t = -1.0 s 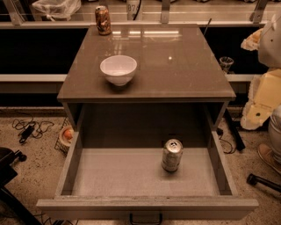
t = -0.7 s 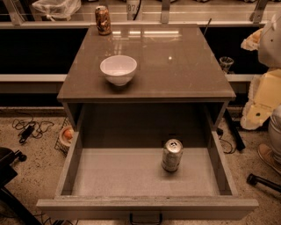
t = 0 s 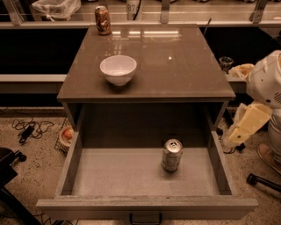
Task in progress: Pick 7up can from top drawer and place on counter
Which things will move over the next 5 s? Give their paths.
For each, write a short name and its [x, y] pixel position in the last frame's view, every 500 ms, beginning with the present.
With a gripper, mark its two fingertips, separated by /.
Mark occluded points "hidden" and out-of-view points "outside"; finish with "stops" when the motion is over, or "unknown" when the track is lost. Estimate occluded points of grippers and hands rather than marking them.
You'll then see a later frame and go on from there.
silver 7up can: [172, 155] [172, 155] [172, 155] [172, 155] [172, 155] [172, 155] [172, 155] [171, 154] [169, 154] [164, 132] [159, 96]
white robot gripper with yellow fingers: [229, 73]/[227, 145] [222, 90]/[211, 154] [214, 101]/[201, 160] [206, 109]/[194, 164] [197, 115]/[186, 168] [187, 120]/[177, 171] [176, 126]/[168, 171] [168, 136]/[163, 163] [163, 139]/[159, 158] [159, 115]/[153, 134] [154, 76]/[145, 95]

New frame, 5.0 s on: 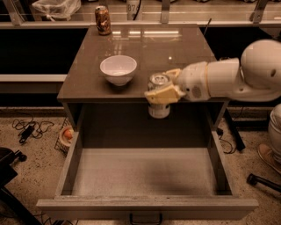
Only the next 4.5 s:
silver 7up can: [159, 96] [157, 65] [157, 46] [158, 40] [161, 23] [168, 18] [173, 23] [169, 31] [166, 38] [165, 39]
white robot gripper with yellow fingers: [154, 76]/[145, 95] [152, 47]/[142, 61] [153, 29]/[143, 41] [154, 24]/[144, 35] [157, 9]/[148, 16] [165, 4]/[156, 11] [170, 10]/[161, 16] [167, 18]/[158, 25] [163, 27]/[155, 33] [163, 27]/[154, 34]

